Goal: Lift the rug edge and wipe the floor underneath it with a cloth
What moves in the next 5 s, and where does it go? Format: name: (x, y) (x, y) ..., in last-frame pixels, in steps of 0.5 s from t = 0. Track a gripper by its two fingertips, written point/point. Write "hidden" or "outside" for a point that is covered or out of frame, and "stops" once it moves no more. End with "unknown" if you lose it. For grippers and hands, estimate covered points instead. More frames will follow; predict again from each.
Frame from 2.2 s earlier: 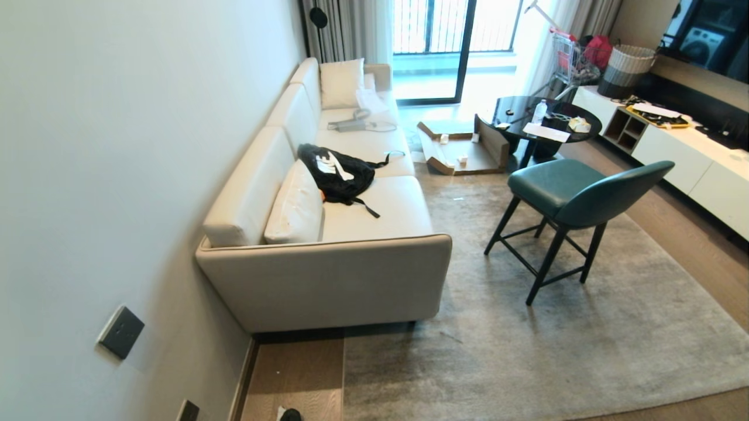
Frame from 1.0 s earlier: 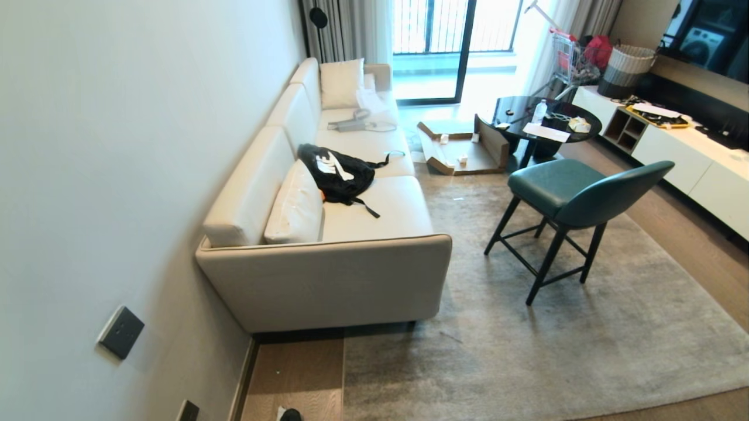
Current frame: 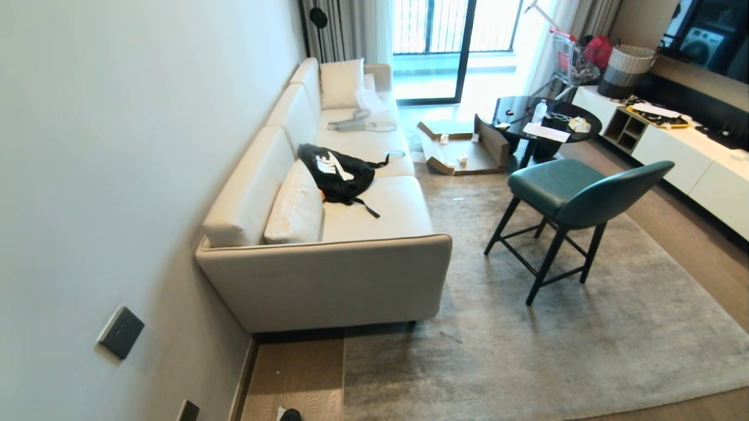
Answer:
dark grey cloth with white tip: (290, 420) (290, 420) (289, 420) (287, 419) (285, 416) (282, 413) (278, 408) (273, 400) (269, 395) stops

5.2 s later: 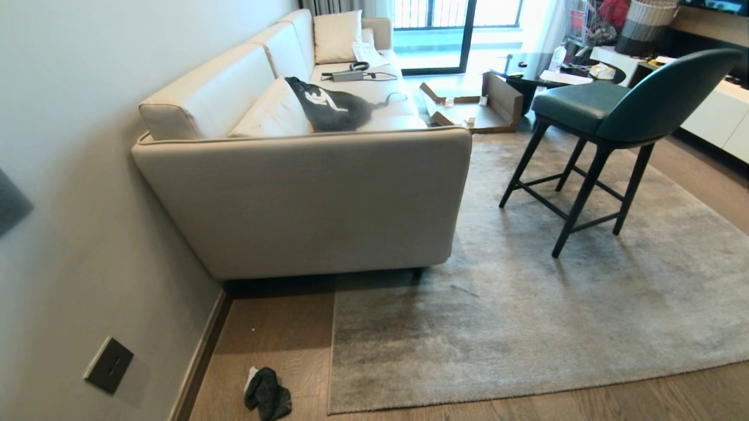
dark grey cloth with white tip: (267, 393) (267, 393) (267, 393) (267, 384) (265, 367) (263, 350) (260, 336) (256, 321) (251, 306) (244, 293) (236, 281)

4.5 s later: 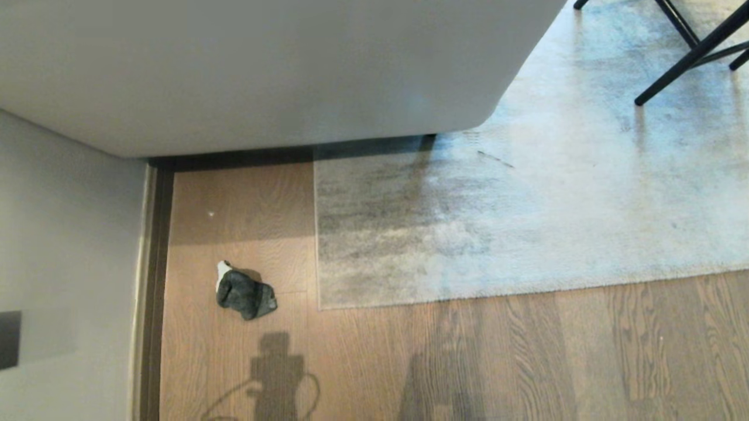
dark grey cloth with white tip: (243, 292) (236, 280) (225, 268) (212, 257) (202, 251) (194, 246) (188, 243) stops
robot's left gripper: outside outside outside outside outside outside outside outside outside outside (98, 363)/(100, 363)

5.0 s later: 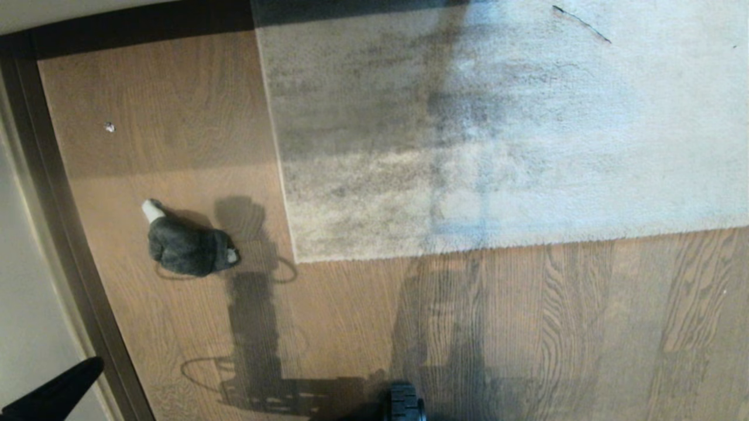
robot's left gripper: (98, 363)/(100, 363) (136, 293)/(144, 294) (109, 262)/(160, 262) (104, 244)/(170, 241) (125, 264)/(188, 260) (141, 273)/(201, 269) (144, 252)/(203, 248) (142, 242)/(201, 238) (158, 240)/(195, 238) (175, 242)/(181, 242) (166, 248)/(172, 248)

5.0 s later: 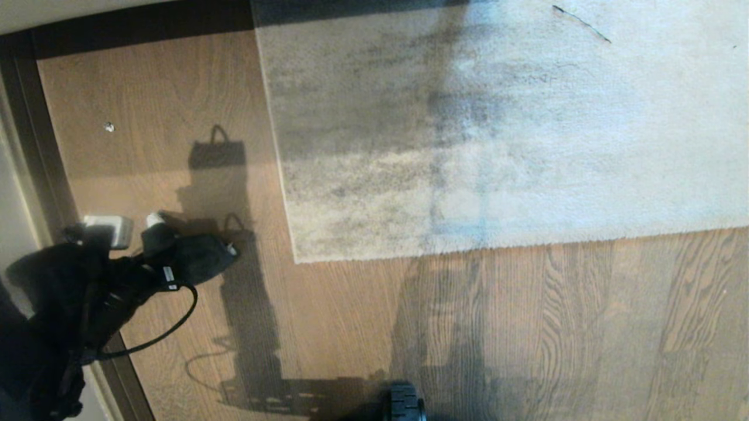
dark grey cloth with white tip: (185, 253) (161, 271) (132, 262) (107, 275) (96, 324) (102, 386) (103, 414) (100, 420) (89, 420) stops
robot's left gripper: (166, 248)/(172, 248) (139, 266)/(146, 266) (108, 257)/(116, 257) (76, 262)/(85, 261) (64, 317)/(75, 316) (68, 395)/(78, 394) outside outside outside stops

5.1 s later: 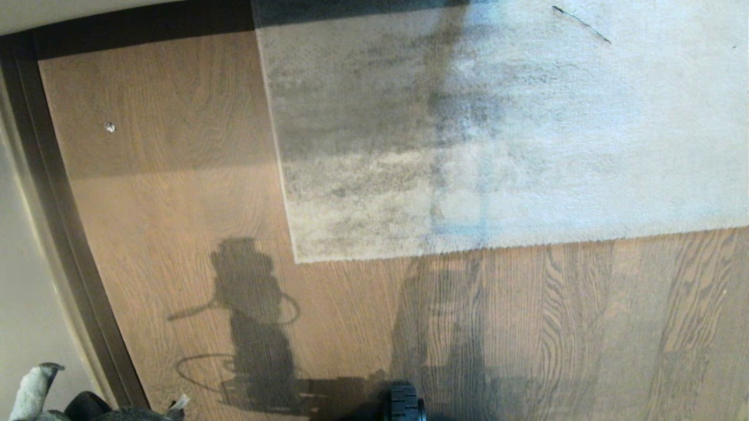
robot's right gripper: outside outside outside outside (686, 391)/(687, 389) outside (558, 379)/(558, 378) (458, 391)/(458, 389) (409, 355)/(410, 355) (397, 360)/(433, 353) (385, 365)/(435, 358)

